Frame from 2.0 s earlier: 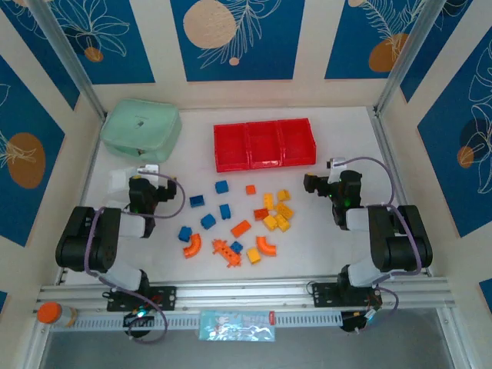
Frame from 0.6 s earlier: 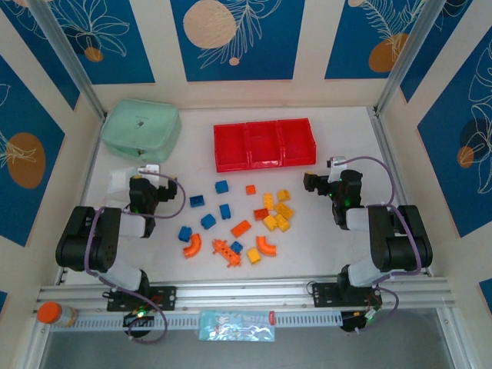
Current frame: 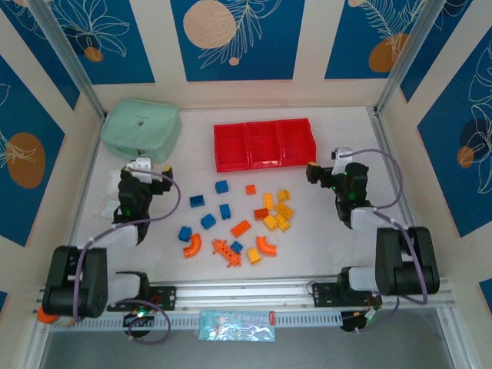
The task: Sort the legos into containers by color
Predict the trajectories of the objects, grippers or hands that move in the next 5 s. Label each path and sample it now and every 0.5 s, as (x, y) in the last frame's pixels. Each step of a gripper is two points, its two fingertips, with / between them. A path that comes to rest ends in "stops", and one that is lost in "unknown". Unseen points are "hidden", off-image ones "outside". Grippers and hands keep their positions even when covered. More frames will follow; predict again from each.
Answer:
blue lego brick: (221, 187) (221, 187) hidden hidden hidden hidden hidden hidden hidden (224, 158) hidden
robot's left gripper: (137, 166)/(165, 167) (140, 166)/(166, 159) (167, 172)/(192, 165) (207, 188)/(233, 185) (214, 191)/(236, 191) (213, 191)/(229, 190) (214, 190)/(225, 189) (222, 167)/(232, 167) (223, 151)/(236, 152) (222, 158)/(239, 157) (216, 198)/(235, 196)
robot's right gripper: (313, 164)/(339, 163) (318, 157)/(337, 169) (287, 172)/(309, 180) (271, 194)/(295, 198) (270, 192)/(294, 195) (270, 192)/(294, 194) (270, 191)/(294, 192) (273, 184)/(296, 186) (275, 179)/(299, 182) (272, 179)/(296, 182) (263, 200)/(285, 201)

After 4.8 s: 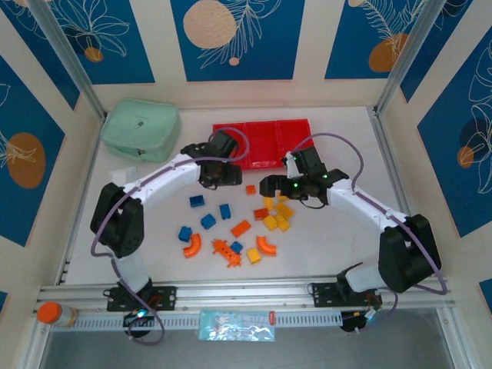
blue lego brick: (225, 211) (225, 211) (226, 206) (231, 181) (235, 161) hidden hidden (236, 150) stops
robot's left gripper: (217, 181)/(236, 180) (218, 207)/(237, 205) (220, 211)/(232, 209) (224, 204)/(232, 203) (228, 151)/(236, 150) (228, 139)/(237, 139) (227, 139)/(242, 140) (210, 168)/(229, 166) (195, 201)/(219, 198) (187, 204)/(211, 200) (189, 205)/(207, 202)
robot's right gripper: (264, 190)/(287, 191) (262, 200)/(285, 203) (262, 202)/(285, 204) (264, 196)/(287, 199) (274, 177)/(297, 182) (274, 168)/(297, 173) (270, 169)/(293, 172) (255, 185)/(277, 186) (246, 203)/(268, 203) stops

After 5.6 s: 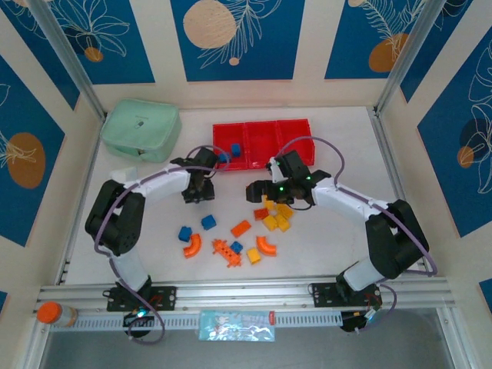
blue lego brick: (208, 222) (208, 222) (208, 222) (208, 222) (208, 222) (208, 222) (209, 222) (213, 219) (217, 207) hidden hidden
robot's left gripper: (195, 199)/(207, 197) (217, 151)/(229, 151) (222, 141)/(235, 141) (222, 141)/(236, 141) (204, 170)/(222, 170) (196, 213)/(217, 210) (202, 223)/(220, 219) (207, 223)/(219, 220) (214, 198)/(225, 197) (223, 152)/(234, 151) (227, 137)/(239, 138)
robot's right gripper: (250, 196)/(273, 197) (262, 181)/(284, 183) (265, 178)/(287, 181) (265, 174)/(287, 177) (256, 188)/(279, 189) (249, 207)/(271, 206) (248, 208)/(270, 207) (249, 207)/(271, 206) (257, 194)/(279, 195) (265, 180)/(287, 182) (266, 179)/(288, 181)

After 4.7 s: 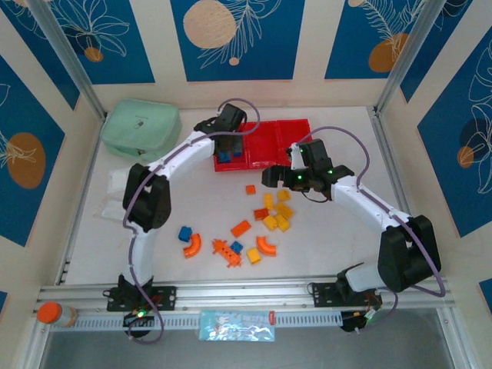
robot's left gripper: (224, 143)/(235, 144) (226, 137)/(241, 138) (221, 138)/(238, 139) (194, 188)/(214, 185) (172, 232)/(194, 228) (174, 236)/(194, 232) (173, 238)/(188, 235) (177, 237)/(185, 236) (187, 205)/(196, 203) (219, 155)/(227, 154) (225, 137)/(233, 136)
robot's right gripper: (265, 179)/(287, 182) (266, 178)/(288, 181) (265, 180)/(286, 183) (251, 200)/(273, 200) (238, 220)/(258, 216) (236, 221)/(257, 217) (235, 220)/(256, 216) (235, 220)/(256, 216) (247, 204)/(269, 202) (262, 185)/(284, 187) (270, 178)/(292, 182)

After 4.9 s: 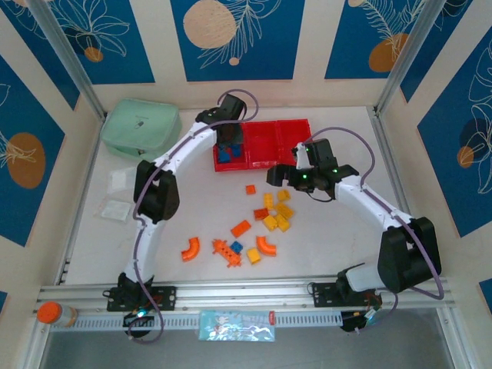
robot's left gripper: (226, 138)/(234, 138) (222, 135)/(235, 133) (214, 127)/(230, 126) (215, 175)/(232, 176) (224, 219)/(241, 222) (231, 238)/(246, 242) (229, 243)/(244, 247) (224, 244)/(235, 248) (223, 242)/(231, 244) (225, 198)/(233, 199) (228, 140)/(236, 140)
robot's right gripper: (269, 179)/(291, 183) (271, 178)/(292, 182) (268, 182)/(290, 184) (260, 197)/(281, 198) (264, 219)/(287, 220) (269, 220)/(292, 223) (271, 220)/(294, 223) (272, 218)/(295, 222) (273, 217)/(295, 221) (269, 203)/(290, 206) (266, 183)/(287, 187)

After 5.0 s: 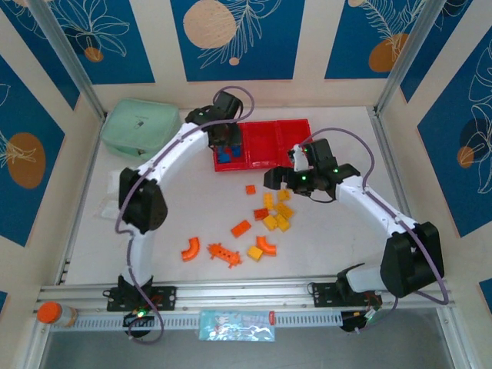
orange rectangular lego brick: (241, 228) (241, 228) (241, 228) (241, 228) (241, 228) (240, 228) (237, 226) (237, 224) (240, 210) (248, 174) (255, 149)
robot's left gripper: (228, 141)/(235, 140) (222, 134)/(230, 134) (219, 130)/(233, 130) (200, 160)/(219, 158) (183, 201)/(205, 197) (175, 208)/(198, 202) (167, 211)/(192, 203) (165, 214)/(190, 206) (167, 216)/(193, 207) (177, 204)/(202, 195) (190, 192)/(214, 183)
robot's right gripper: (266, 183)/(287, 187) (267, 180)/(288, 184) (265, 179)/(286, 181) (251, 195)/(275, 194) (233, 222)/(255, 221) (229, 226)/(252, 227) (224, 219)/(243, 219) (233, 224)/(245, 223) (235, 221)/(243, 220) (248, 166)/(256, 166) (253, 144)/(260, 143)

